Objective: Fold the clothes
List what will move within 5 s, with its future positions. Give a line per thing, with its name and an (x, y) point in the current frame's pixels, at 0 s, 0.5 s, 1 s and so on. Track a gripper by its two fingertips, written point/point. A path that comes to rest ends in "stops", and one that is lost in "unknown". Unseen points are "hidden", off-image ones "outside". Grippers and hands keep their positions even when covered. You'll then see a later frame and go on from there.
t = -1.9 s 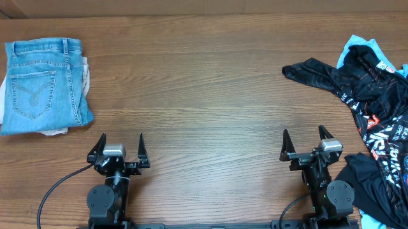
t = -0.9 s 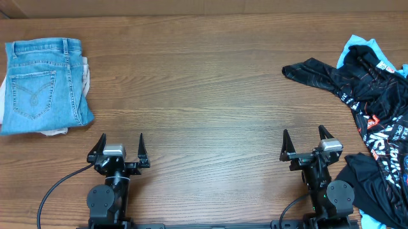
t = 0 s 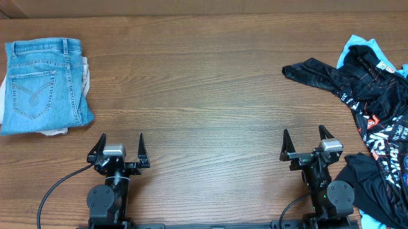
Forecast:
black printed jersey: (374, 107) (374, 107) (374, 107) (374, 107) (374, 107) (374, 107) (374, 107) (374, 107) (374, 106) (366, 105) (345, 101)
robot's left gripper: (106, 135)/(140, 134) (106, 135)/(140, 134) (107, 139)/(140, 136) (97, 132)/(134, 129) (95, 123)/(133, 117) stops
robot's right gripper: (285, 132)/(319, 127) (285, 132)/(319, 127) (288, 130)/(321, 129) (301, 107)/(338, 109) (325, 73)/(360, 82) (407, 84)/outside outside (402, 111)/outside outside (389, 73)/(392, 74) (286, 83)/(288, 83)

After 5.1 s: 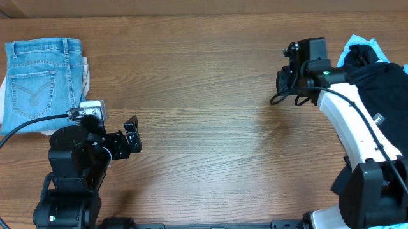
black printed jersey: (341, 99) (349, 105) (349, 105) (349, 105) (340, 104) (313, 105) (282, 107) (262, 107) (261, 109) (259, 110) (249, 106)
robot's left gripper: (96, 123)/(134, 118) (96, 122)/(134, 117) (96, 121)/(133, 116) (96, 121)/(133, 116) (96, 121)/(133, 116) (95, 119)/(133, 114) (96, 118)/(133, 113) (112, 116)/(145, 110) (152, 114)/(174, 108) (160, 109)/(176, 106) (171, 107)/(172, 107)
robot's right gripper: (281, 85)/(292, 84) (333, 95)/(352, 100) (337, 105)/(355, 112) (337, 110)/(342, 112) (321, 107)/(321, 107) (229, 93)/(229, 93) (182, 75)/(197, 66) (251, 80)/(278, 77) (288, 82)/(321, 86) stops

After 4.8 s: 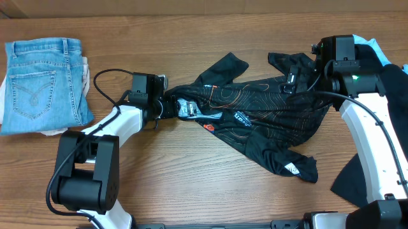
black printed jersey: (258, 111) (234, 99) (204, 88) (201, 87) (201, 87) (201, 87) (201, 87) (199, 88) (190, 90) stops
robot's left gripper: (166, 107)/(179, 106) (161, 97)/(161, 97) (89, 62)/(117, 51) (142, 111)/(170, 100) (164, 118)/(183, 107) (166, 116)/(181, 107) (171, 117)/(177, 113) (169, 118)/(169, 118) (122, 129)/(122, 129) (108, 130)/(108, 130) (108, 130)/(108, 130)
robot's right gripper: (287, 83)/(320, 87) (287, 83)/(320, 87) (287, 83)/(320, 87) (287, 84)/(320, 88) (287, 84)/(320, 89) (287, 84)/(320, 89) (287, 84)/(320, 89) (287, 84)/(320, 89) (285, 89)/(317, 94) (276, 96)/(304, 101) (274, 90)/(294, 97)

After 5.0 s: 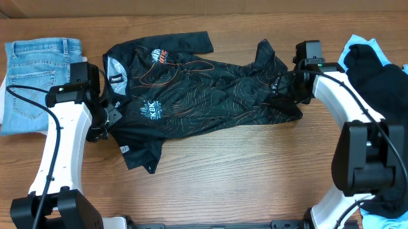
black printed jersey: (189, 92) (189, 92) (189, 92) (189, 92) (189, 92) (187, 89) (190, 81) (200, 80) (193, 85) (186, 55) (185, 32)
robot's left gripper: (108, 130)/(108, 130) (108, 130)/(108, 130) (108, 130)/(108, 130) (108, 130)/(108, 130) (113, 127)/(113, 127) (118, 127)/(118, 127) (91, 92)/(91, 91) (37, 70)/(37, 70) (27, 46)/(27, 46) outside (69, 8)/(69, 8)
robot's right gripper: (274, 90)/(294, 97) (274, 93)/(289, 99) (278, 97)/(290, 102) (284, 103)/(287, 105) (294, 95)/(296, 96) (302, 96)/(302, 96) (327, 61)/(327, 61) (404, 33)/(405, 33) (366, 18)/(366, 18) outside (360, 13)/(360, 13)

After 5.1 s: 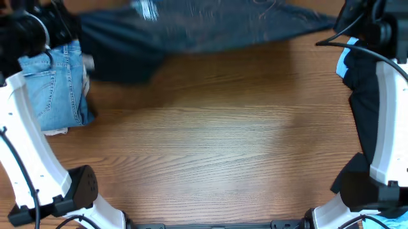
black printed jersey: (185, 29) (203, 64) (193, 84) (183, 105) (199, 84) (191, 35) (191, 35) (204, 69) (204, 80) (203, 95) (203, 92)
robot's left gripper: (82, 28)/(82, 28) (91, 48)/(91, 48) (74, 43)/(74, 43) (26, 66)/(27, 66) outside outside (84, 45)/(85, 45) (123, 102)/(124, 102) (115, 130)/(116, 130) (111, 156)/(111, 155) (103, 137)/(103, 137)
robot's right gripper: (352, 26)/(352, 26) (341, 48)/(341, 48) (379, 30)/(379, 30) outside outside outside (347, 38)/(347, 38) (323, 95)/(323, 95) (321, 120)/(321, 120) (329, 128)/(329, 128) (327, 115)/(327, 115)

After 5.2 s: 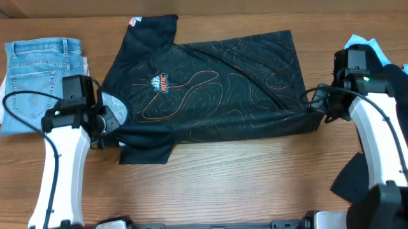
robot's left gripper: (105, 129)/(105, 129) (106, 111)/(106, 111) (107, 111)/(108, 110) (107, 108)/(117, 102) (120, 117)/(128, 111) (126, 115)/(127, 114) (127, 109)/(127, 109) (121, 100)/(121, 100) (115, 91)/(115, 91) (114, 88)/(115, 87) (118, 108)/(125, 101)
robot's right gripper: (323, 109)/(323, 109) (313, 98)/(313, 98) (310, 96)/(310, 96) (307, 92)/(307, 92) (307, 95)/(307, 95) (307, 96)/(307, 96) (307, 91)/(307, 91) (307, 87)/(308, 87) (308, 78)/(308, 78) (305, 77)/(311, 79) (295, 93)/(316, 99)

